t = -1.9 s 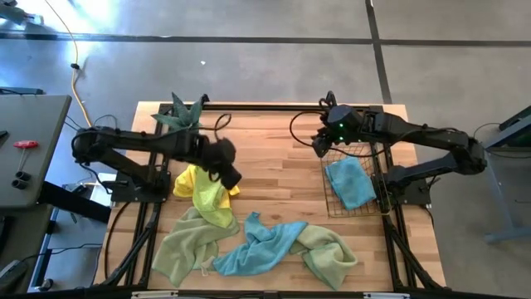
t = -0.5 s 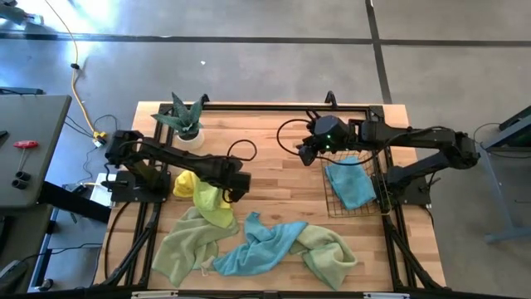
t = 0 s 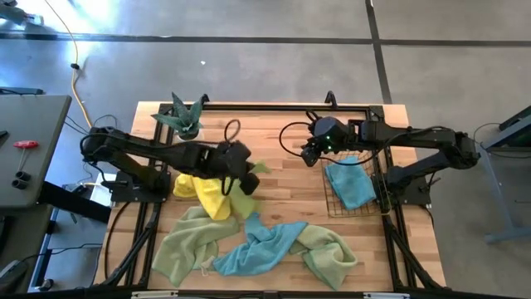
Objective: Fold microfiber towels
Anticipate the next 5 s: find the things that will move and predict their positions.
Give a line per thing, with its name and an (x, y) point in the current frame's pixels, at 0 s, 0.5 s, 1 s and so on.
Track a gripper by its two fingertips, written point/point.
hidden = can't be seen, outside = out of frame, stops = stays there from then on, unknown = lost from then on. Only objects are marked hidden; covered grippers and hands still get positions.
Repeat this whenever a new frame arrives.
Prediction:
lime green microfiber towel: (245, 187) (260, 174) (276, 161) (279, 158) (279, 158) (279, 160) (287, 168) (296, 177) (308, 185) (322, 202) (315, 204)
robot's left gripper: (255, 165)/(255, 165) (270, 147)/(270, 147) (275, 139)/(275, 139) (276, 135)/(276, 135) (275, 133)/(275, 133) (275, 137)/(275, 137) (274, 147)/(276, 151) (303, 165)/(302, 176) (303, 163)/(302, 173) (311, 157)/(309, 167) (312, 164)/(309, 174)
robot's right gripper: (301, 147)/(307, 141) (297, 150)/(301, 143) (290, 142)/(292, 133) (285, 152)/(286, 144) (288, 157)/(289, 151) (294, 151)/(294, 150) (314, 162)/(314, 162) (320, 175)/(320, 175) (329, 177)/(329, 177) (349, 198)/(349, 198) (334, 199)/(334, 199)

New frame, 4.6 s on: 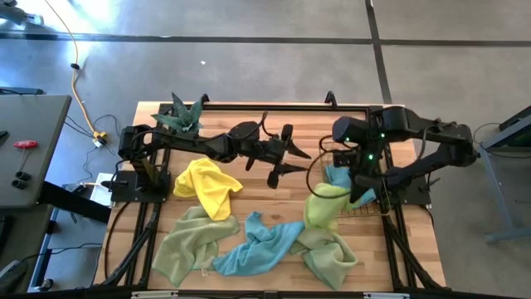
lime green microfiber towel: (324, 206) (313, 204) (302, 202) (294, 201) (298, 203) (302, 206) (318, 241) (316, 231) (298, 203) (296, 186) (300, 175)
robot's left gripper: (311, 159)/(308, 169) (312, 167)/(308, 177) (311, 171)/(307, 181) (307, 181)/(301, 189) (299, 191)/(292, 198) (296, 196)/(293, 202) (314, 181)/(310, 191) (316, 185)/(311, 195) (307, 173)/(301, 181) (306, 165)/(300, 173) (305, 160)/(299, 168)
robot's right gripper: (352, 203)/(352, 203) (329, 199)/(329, 199) (311, 179)/(311, 179) (308, 187)/(308, 187) (308, 185)/(308, 185) (314, 200)/(314, 200) (341, 236)/(341, 236) (325, 214)/(325, 214) (310, 185)/(310, 185) (307, 162)/(307, 162) (307, 148)/(307, 148)

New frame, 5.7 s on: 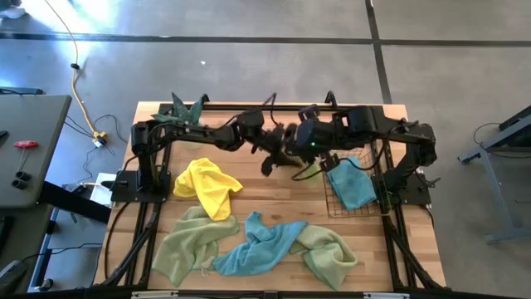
robot's left gripper: (307, 159)/(302, 167) (307, 148)/(304, 156) (298, 168)/(294, 175) (300, 162)/(298, 169) (303, 151)/(302, 159) (308, 138)/(306, 147) (304, 152)/(301, 160) (301, 171)/(297, 178) (304, 151)/(306, 160) (311, 147)/(310, 157) (308, 164)/(305, 173)
robot's right gripper: (305, 139)/(305, 139) (308, 133)/(308, 133) (310, 124)/(310, 124) (310, 125)/(310, 125) (310, 125)/(310, 125) (308, 133)/(308, 133) (306, 129)/(306, 129) (311, 122)/(311, 122) (309, 122)/(309, 122) (308, 131)/(308, 131) (308, 130)/(308, 130)

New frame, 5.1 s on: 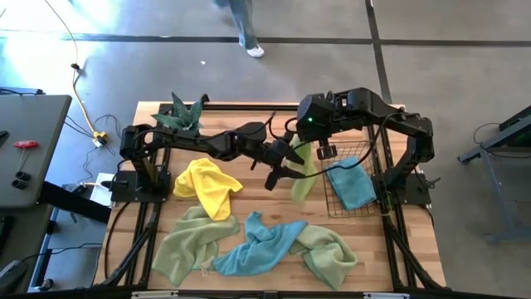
lime green microfiber towel: (303, 169) (302, 165) (301, 162) (297, 159) (291, 155) (270, 155) (261, 124) (260, 125) (260, 121) (265, 120) (273, 146)
robot's left gripper: (307, 167)/(304, 176) (306, 169)/(303, 178) (306, 176)/(304, 184) (302, 179)/(302, 181) (277, 174)/(277, 174) (256, 141)/(256, 141) (239, 111)/(239, 111) (238, 108)/(238, 108) (240, 97)/(240, 97) (244, 111)/(244, 111) (247, 159)/(247, 159)
robot's right gripper: (308, 130)/(308, 130) (304, 129)/(304, 129) (304, 129)/(304, 129) (304, 129)/(304, 129) (305, 129)/(305, 129) (290, 127)/(290, 127) (290, 106)/(290, 106) (288, 118)/(288, 118) (290, 103)/(290, 103) (294, 109)/(294, 109) (292, 147)/(292, 147)

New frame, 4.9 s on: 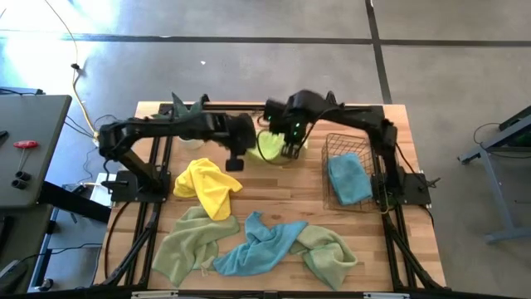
lime green microfiber towel: (274, 145) (271, 150) (265, 159) (265, 160) (266, 166) (266, 165) (266, 164) (267, 161) stops
robot's left gripper: (248, 152)/(248, 152) (235, 164)/(235, 164) (232, 170)/(232, 170) (236, 174)/(236, 174) (236, 179)/(236, 179) (242, 172)/(242, 172) (242, 159)/(242, 159) (248, 149)/(248, 149) (250, 147)/(250, 147) (249, 143)/(249, 145) (243, 130)/(245, 138)
robot's right gripper: (292, 142)/(292, 142) (279, 150)/(279, 150) (278, 163)/(278, 163) (286, 165)/(286, 165) (287, 177)/(287, 177) (289, 178)/(289, 178) (294, 163)/(294, 163) (293, 157)/(293, 157) (295, 152)/(295, 152) (295, 152)/(297, 146) (290, 161)/(292, 154)

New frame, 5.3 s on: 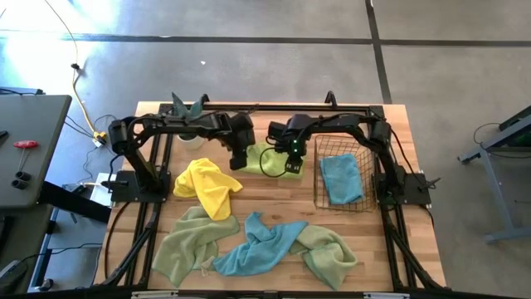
lime green microfiber towel: (269, 160) (267, 161) (266, 162) (266, 162) (266, 162) (265, 161) (261, 157) (258, 154) stops
robot's left gripper: (246, 150)/(247, 157) (246, 152)/(247, 160) (235, 161)/(237, 168) (245, 151)/(247, 158) (239, 157)/(241, 163) (237, 159)/(239, 166) (229, 150)/(231, 157) (218, 155)/(223, 159) (218, 160)/(224, 163) (218, 161)/(224, 163) (221, 163)/(227, 165)
robot's right gripper: (296, 166)/(298, 159) (296, 166)/(298, 159) (294, 165)/(295, 158) (293, 160)/(295, 153) (289, 160)/(292, 153) (288, 160)/(291, 153) (287, 159)/(290, 153) (288, 157)/(291, 150) (285, 154)/(288, 148) (276, 150)/(279, 144) (269, 147)/(272, 140)

